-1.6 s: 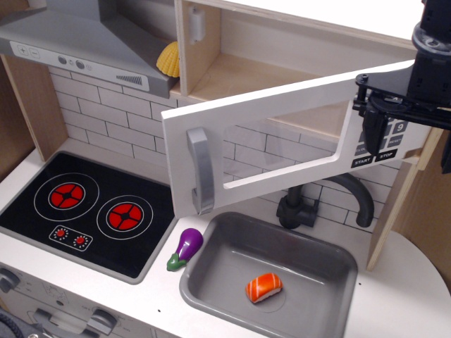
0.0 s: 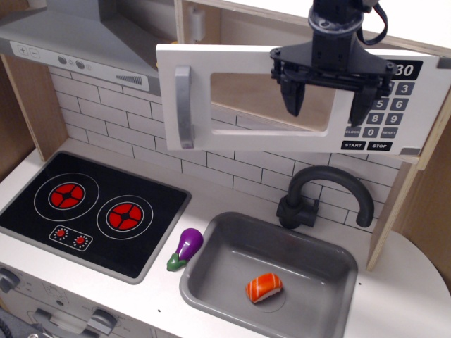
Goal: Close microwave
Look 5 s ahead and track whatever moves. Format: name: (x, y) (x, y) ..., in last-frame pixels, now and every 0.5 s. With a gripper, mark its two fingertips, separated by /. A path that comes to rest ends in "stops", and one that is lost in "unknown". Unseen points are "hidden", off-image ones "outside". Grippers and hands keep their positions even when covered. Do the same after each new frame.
white microwave door: (301, 101) (302, 93) (303, 85) (302, 86) (302, 87) (303, 86) (303, 84) (305, 80) (306, 77) (306, 76) (307, 74)
black robot gripper: (294, 116)/(356, 126) (290, 115)/(350, 126) (285, 114)/(344, 127) (260, 150)/(315, 169) (241, 173)/(294, 189) (228, 161)/(279, 173) (214, 149)/(265, 157) (212, 151)/(260, 159) (212, 149)/(260, 157) stops

